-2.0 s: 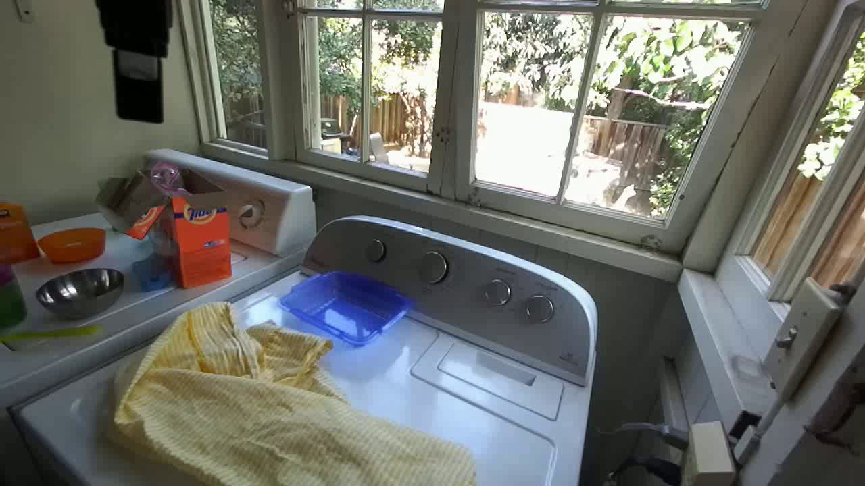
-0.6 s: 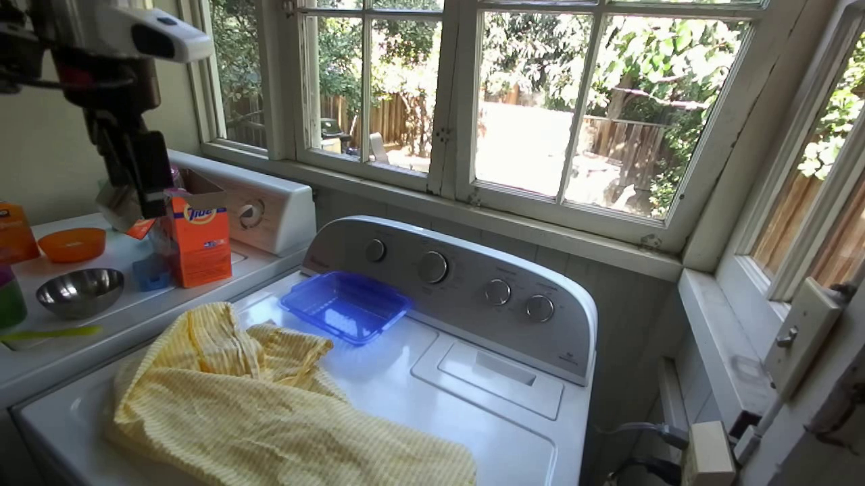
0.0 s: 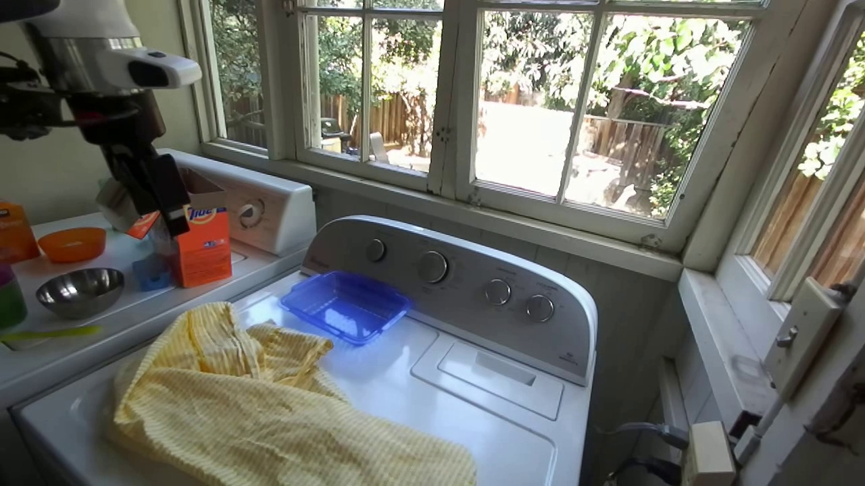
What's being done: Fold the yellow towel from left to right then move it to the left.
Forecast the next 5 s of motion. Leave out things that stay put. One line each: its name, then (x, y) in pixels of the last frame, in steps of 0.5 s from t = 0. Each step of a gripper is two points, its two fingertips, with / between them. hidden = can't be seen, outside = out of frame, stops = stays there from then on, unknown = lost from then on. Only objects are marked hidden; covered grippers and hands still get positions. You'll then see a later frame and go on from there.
gripper: (181, 234)/(151, 215) (159, 255)/(123, 242) (143, 285)/(110, 286) (147, 285)/(115, 286) (160, 285)/(132, 291) (165, 298)/(142, 307) (178, 323)/(155, 329) (188, 329)/(167, 336) (204, 340)/(189, 345) (202, 350)/(198, 351) (199, 322)/(197, 322)

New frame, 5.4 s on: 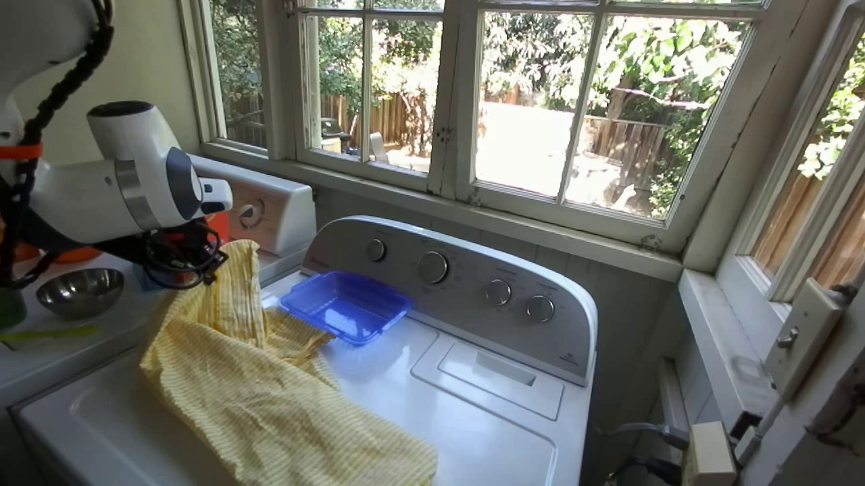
yellow striped towel: (268, 393) (275, 391) (280, 390) (291, 395) (325, 408) (356, 422) (380, 437) (403, 453) (401, 462) (395, 468) (401, 459)
gripper: (209, 281)/(206, 280) (244, 271)/(241, 270) (273, 280)/(270, 278) (310, 285)/(307, 284) (405, 313)/(402, 312) (440, 363)/(436, 362) (452, 374)/(448, 373) outside outside outside outside

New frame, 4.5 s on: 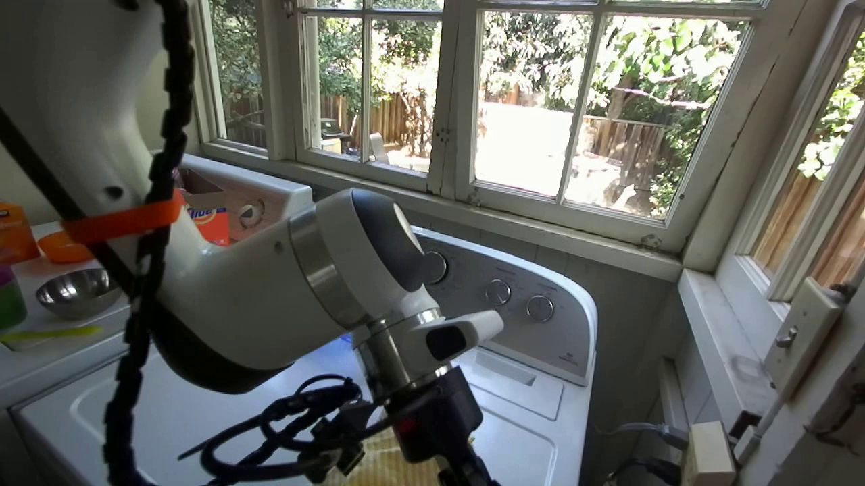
yellow striped towel: (395, 468) (401, 460) (402, 453) (404, 446) stops
gripper: outside outside (443, 483)/(440, 449) (388, 422)/(384, 401) (385, 402)/(370, 387) (390, 395)/(369, 392) (394, 400)/(379, 409) (392, 423)/(385, 429) (385, 445)/(385, 445) (368, 446)/(368, 446) (328, 434)/(328, 434)

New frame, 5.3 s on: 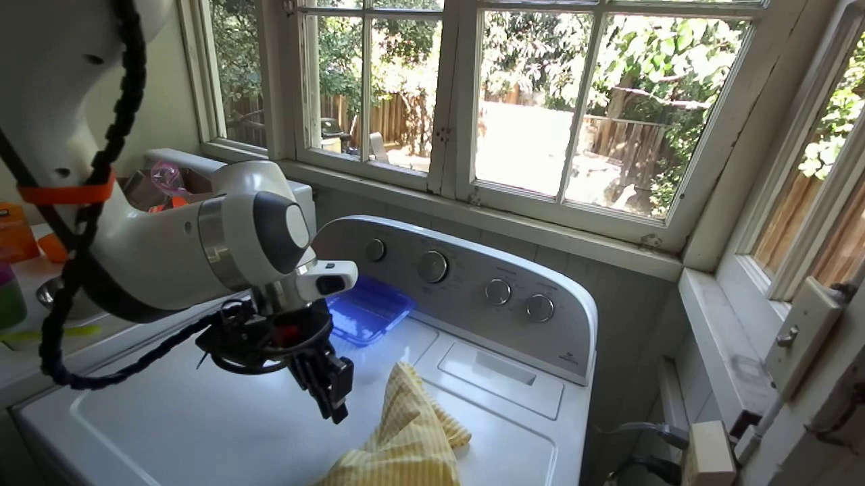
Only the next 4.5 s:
yellow striped towel: (403, 444) (403, 444) (403, 445) (404, 447) (400, 450) (378, 450) (318, 446) (265, 436) (248, 420) (231, 405)
gripper: (340, 418)/(331, 414) (393, 372)/(367, 363) (421, 365)/(391, 362) (420, 408)/(392, 406) (413, 429)/(402, 428) (388, 435)/(385, 434) (320, 405)/(317, 404) (236, 379)/(232, 378) (210, 319)/(205, 317) (249, 305)/(216, 293)

